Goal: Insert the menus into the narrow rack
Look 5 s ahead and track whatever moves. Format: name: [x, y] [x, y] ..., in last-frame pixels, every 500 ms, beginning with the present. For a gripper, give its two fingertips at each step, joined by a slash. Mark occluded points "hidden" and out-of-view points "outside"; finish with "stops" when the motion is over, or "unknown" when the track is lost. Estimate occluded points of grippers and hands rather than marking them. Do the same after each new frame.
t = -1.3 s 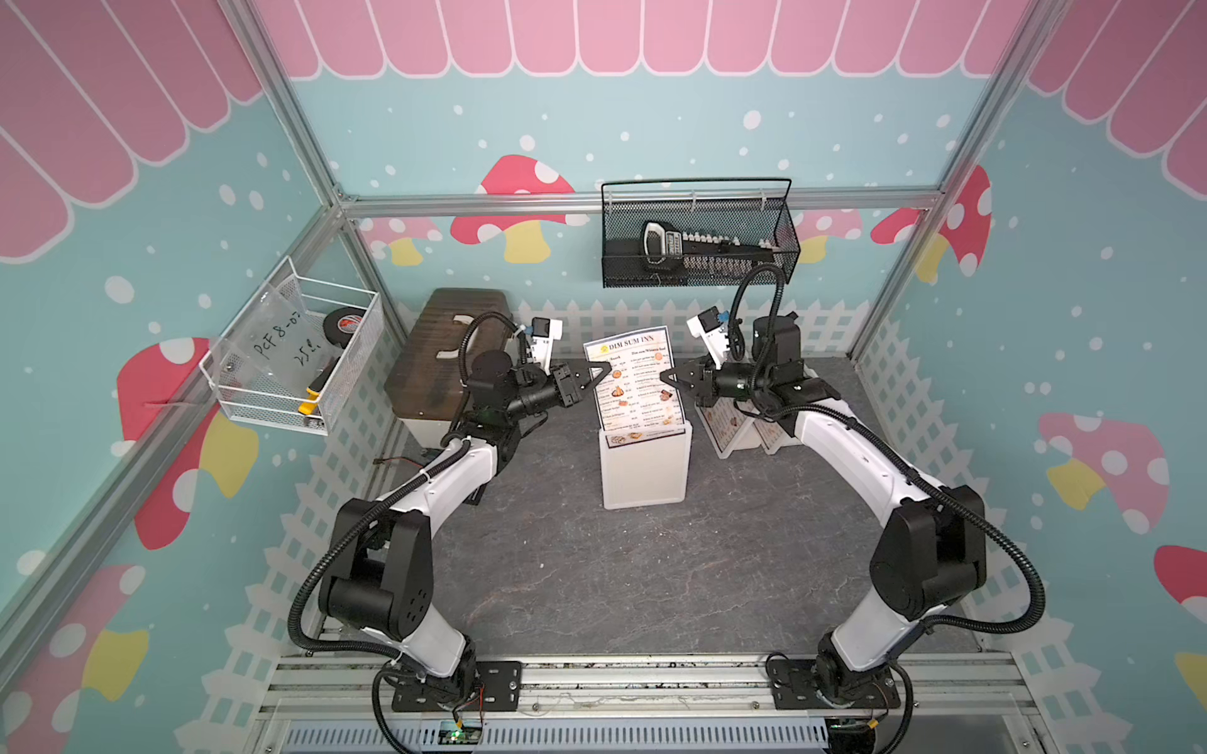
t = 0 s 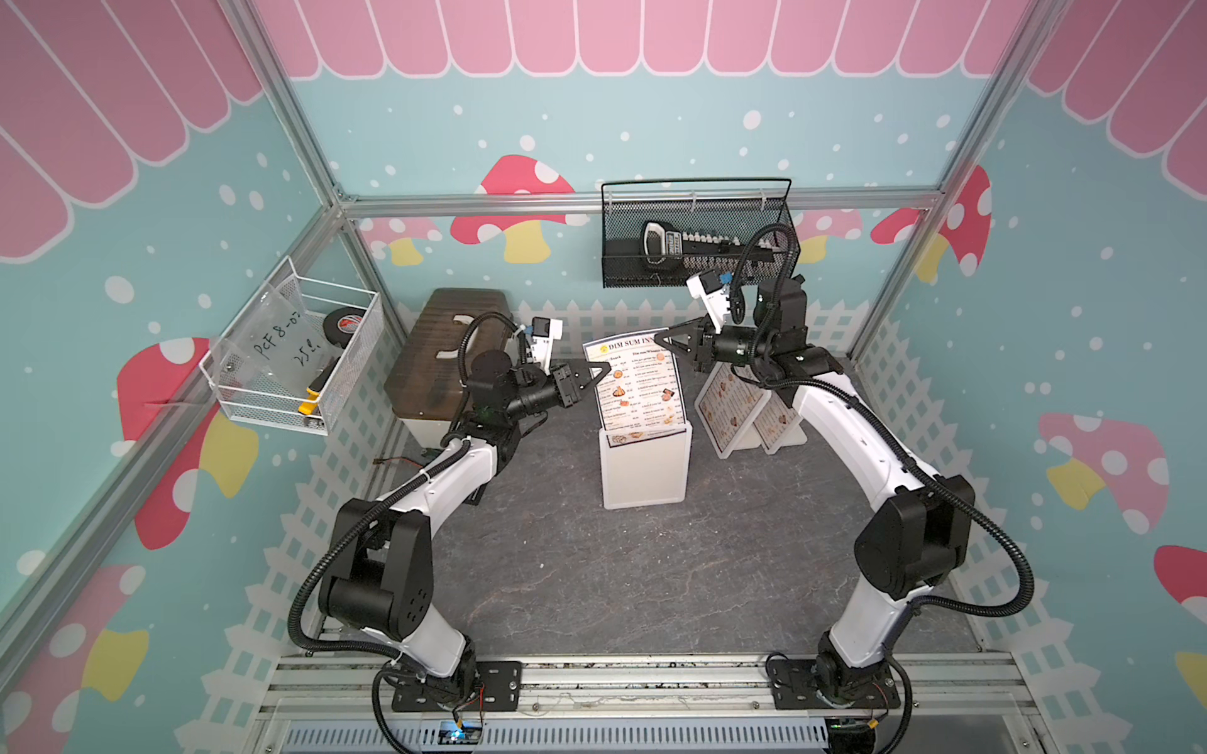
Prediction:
printed dim sum menu: [637, 388] [637, 391] [640, 397] [643, 396] [643, 406] [643, 413] [643, 417] [643, 415] [645, 417] [645, 426] [644, 451]
robot's left gripper: [608, 367]/[609, 368] [606, 367]/[610, 367] [606, 368]/[611, 368] [607, 367]/[611, 367] [607, 367]/[612, 368] [608, 369]/[611, 370] [608, 376]/[611, 376] [611, 378]/[611, 378] [615, 381]/[616, 381] [618, 395]/[618, 395] [616, 399]/[618, 399]
robot's right gripper: [655, 338]/[657, 336] [658, 341]/[659, 340] [662, 350]/[663, 350] [669, 348]/[669, 347] [667, 362]/[667, 361] [668, 367]/[669, 367] [668, 372]/[668, 371] [668, 371]/[668, 370] [673, 366]/[680, 360] [677, 360]/[687, 354] [655, 367]/[667, 360]

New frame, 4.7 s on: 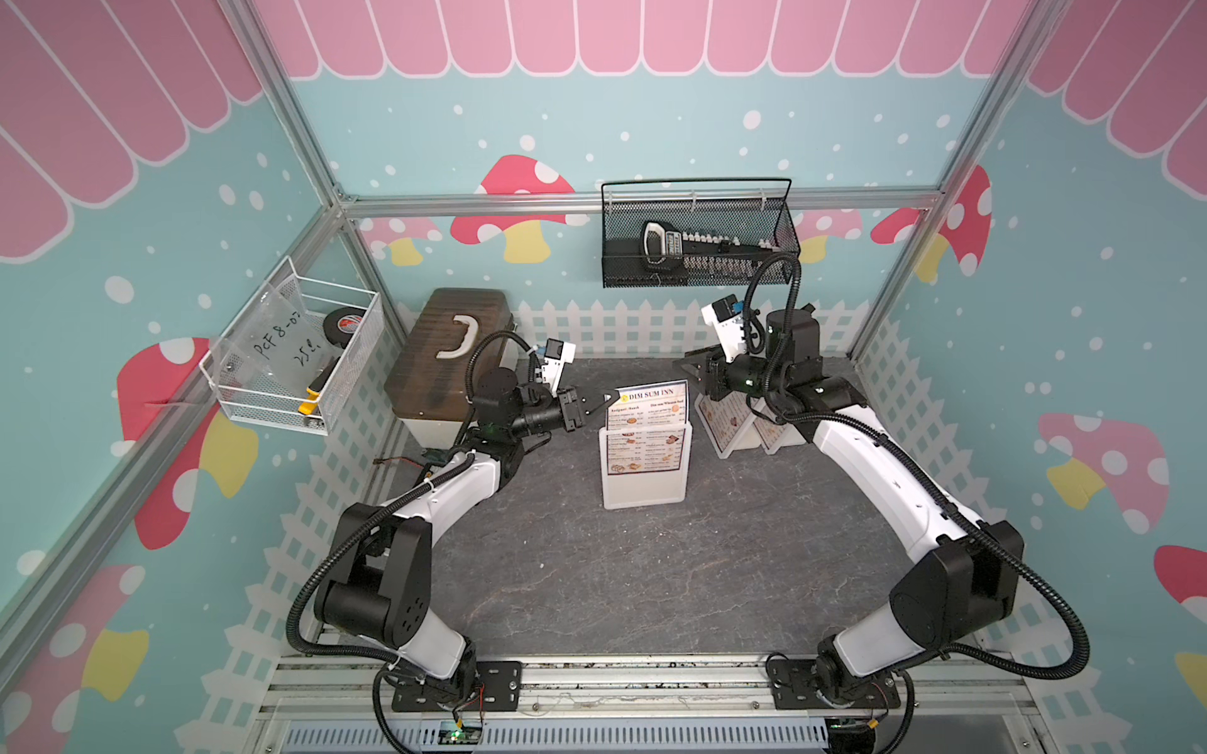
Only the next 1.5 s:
printed dim sum menu: [645, 430] [643, 466] stops
robot's left gripper: [618, 395]/[618, 396] [615, 402]/[618, 403] [590, 403]/[607, 405] [483, 452]/[529, 442]
robot's right gripper: [674, 364]/[684, 358] [644, 376]/[655, 368] [654, 390]/[671, 377] [730, 442]/[775, 430]

